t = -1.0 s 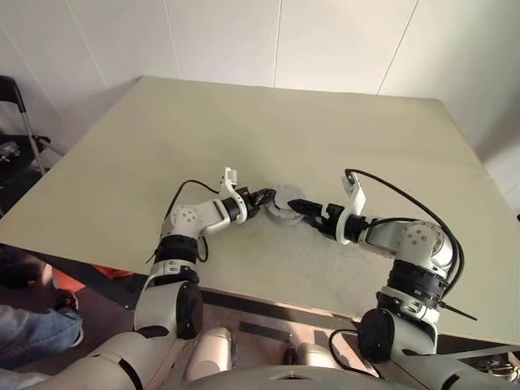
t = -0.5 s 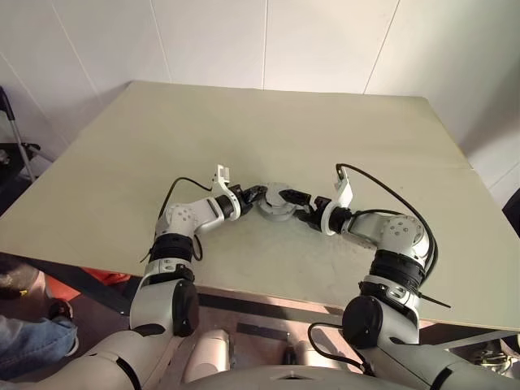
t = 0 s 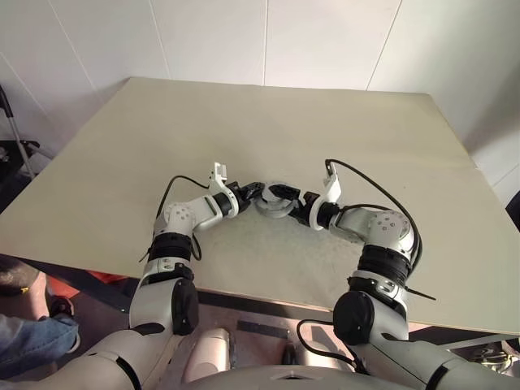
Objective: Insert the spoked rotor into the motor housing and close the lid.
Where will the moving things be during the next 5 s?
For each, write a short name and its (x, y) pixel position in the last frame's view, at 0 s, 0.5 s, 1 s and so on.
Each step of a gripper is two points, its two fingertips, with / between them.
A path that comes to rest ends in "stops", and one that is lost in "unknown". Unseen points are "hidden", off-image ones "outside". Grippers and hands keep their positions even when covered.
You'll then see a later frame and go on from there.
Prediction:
round grey motor housing with lid: (275, 199) (273, 196) (272, 193) (269, 186) (267, 171) (266, 162) (257, 158) (254, 157) (254, 161) (232, 169) (201, 172)
left gripper: (265, 184)/(258, 195) (262, 183)/(256, 193) (259, 182)/(254, 191) (253, 177)/(248, 187) (241, 164)/(238, 177) (239, 158)/(240, 178) (246, 152)/(251, 175) (253, 148)/(256, 170) (252, 153)/(253, 169) (231, 160)/(231, 174) (200, 160)/(201, 175)
right gripper: (268, 188)/(281, 208) (269, 187)/(279, 203) (269, 184)/(277, 198) (268, 177)/(275, 192) (269, 162)/(275, 177) (268, 152)/(273, 167) (259, 147)/(266, 163) (257, 147)/(264, 163) (262, 142)/(272, 159) (273, 135)/(286, 153) (274, 141)/(289, 158)

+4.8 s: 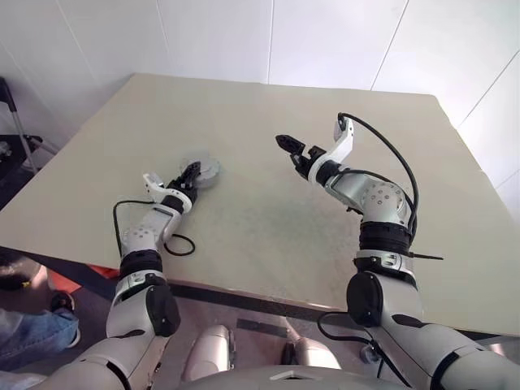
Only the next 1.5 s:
left gripper: (200, 162)/(202, 174) (199, 157)/(200, 178) (183, 143)/(182, 163) (200, 142)/(193, 159)
right gripper: (275, 137)/(290, 155) (272, 145)/(287, 163) (273, 143)/(290, 156) (285, 142)/(311, 138)

